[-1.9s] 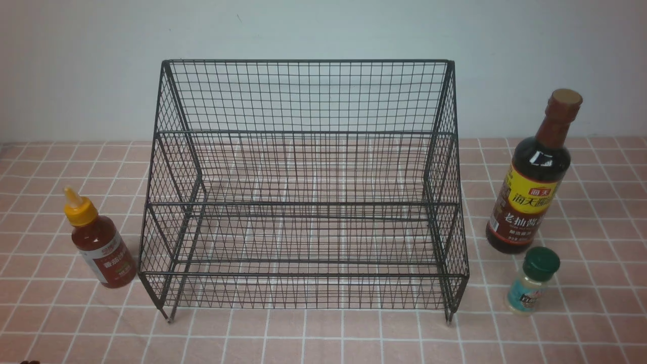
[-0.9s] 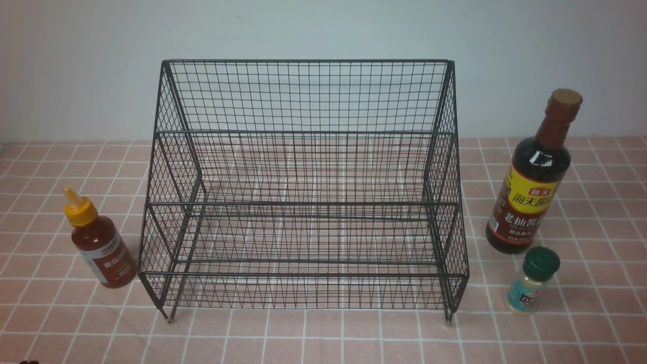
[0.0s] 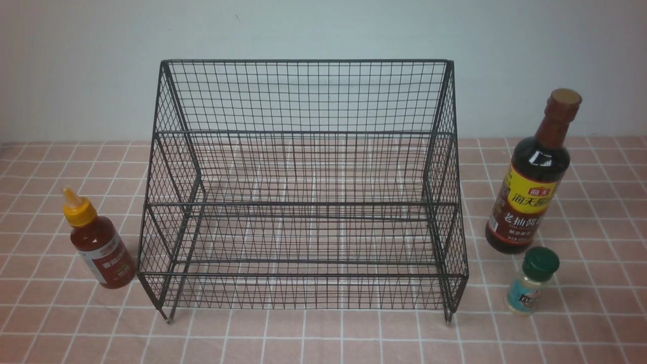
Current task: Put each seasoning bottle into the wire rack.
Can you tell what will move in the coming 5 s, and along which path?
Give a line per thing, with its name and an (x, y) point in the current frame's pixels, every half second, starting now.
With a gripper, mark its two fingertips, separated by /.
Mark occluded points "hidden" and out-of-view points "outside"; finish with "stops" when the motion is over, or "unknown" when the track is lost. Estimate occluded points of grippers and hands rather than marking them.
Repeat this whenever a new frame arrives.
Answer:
red sauce bottle with yellow cap: (101, 246) (101, 246) (101, 246) (101, 246) (101, 246) (98, 247) (129, 235) (170, 221) (198, 220) (206, 239) (211, 249)
left gripper: outside outside (25, 212)/(81, 194) (37, 202)/(87, 195) (49, 192)/(93, 196) (59, 207)/(90, 213) (95, 198)/(125, 202) (139, 181)/(169, 185) (171, 179)/(202, 181) (188, 198)/(217, 200) (179, 201)/(222, 210)

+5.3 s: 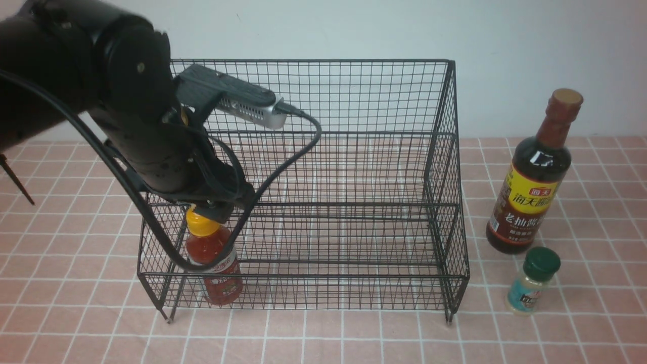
dark soy sauce bottle: (532, 181) (532, 181) (532, 181) (533, 181) (547, 154) (566, 88) (554, 47) (491, 59) (429, 82) (415, 109) (404, 131)
left gripper: (174, 202)/(224, 215) (72, 131)/(131, 128) outside outside (0, 169)/(7, 166) (0, 205)/(10, 203) (0, 191)/(15, 190) (0, 182)/(21, 181) (0, 178)/(22, 177) stops
right gripper: outside (608, 109)/(646, 113) (562, 112)/(612, 112) (534, 117)/(584, 113) (555, 91)/(595, 86) (591, 28)/(629, 23) (598, 0)/(633, 0) (517, 0)/(562, 0) (431, 0)/(475, 0) (410, 22)/(454, 16) (396, 51)/(438, 40)

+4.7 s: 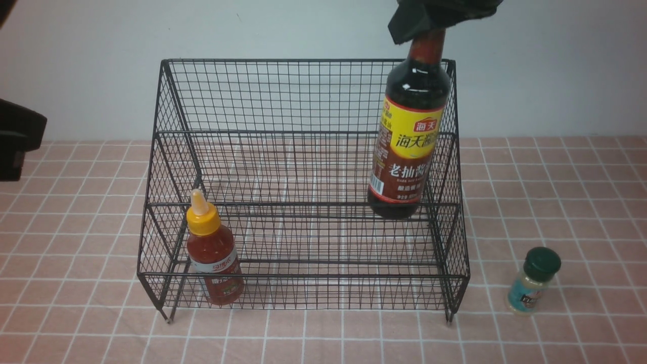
dark soy sauce bottle: (411, 120) (399, 139) (384, 155) (367, 164) (367, 178) stops
small spice jar with green cap: (533, 280) (533, 278) (533, 277) (533, 277) (533, 277) (533, 277) (533, 277) (533, 277) (533, 277) (534, 277) (553, 207)
left gripper: (0, 177)/(18, 176) (0, 176)/(18, 175) (0, 179)/(16, 178) (0, 191)/(8, 190) (0, 187)/(5, 186) (0, 186)/(5, 185) stops
right gripper: (404, 36)/(448, 26) (390, 61)/(431, 50) (373, 85)/(411, 72) (347, 104)/(385, 91) (346, 121)/(387, 105) (341, 114)/(398, 89) outside (559, 249)/(619, 249) (537, 254)/(594, 253) (525, 264)/(566, 261) (547, 192)/(583, 195)

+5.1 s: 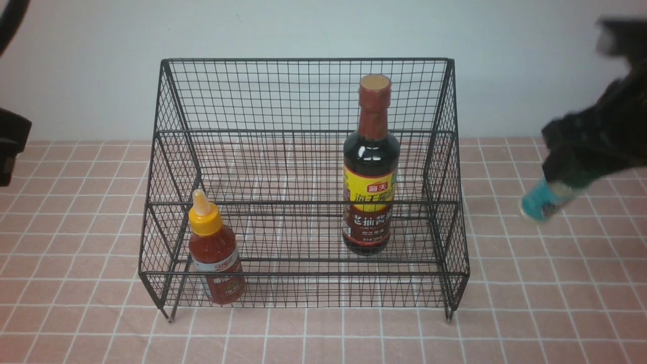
small spice jar with green cap: (557, 189) (467, 232) (453, 243) (439, 254) (429, 264) stops
left gripper: (0, 182)/(8, 181) (0, 180)/(11, 179) (0, 182)/(12, 181) (0, 184)/(12, 183) (0, 185)/(12, 184) (0, 188)/(11, 187) (0, 193)/(10, 192) (0, 194)/(9, 194) (1, 198)/(13, 198) (4, 225)/(43, 225) outside
right gripper: (552, 174)/(588, 178) (463, 218)/(503, 219) (444, 230)/(482, 228) (424, 242)/(461, 237) (411, 252)/(450, 246) (408, 250)/(458, 239) (402, 240)/(460, 224) outside outside outside outside

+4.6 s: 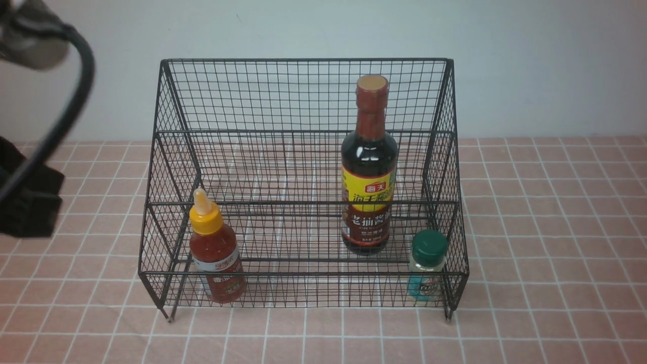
left gripper: (5, 231)/(49, 231) outside outside outside (32, 352)/(45, 353) (36, 361)/(49, 362) stops

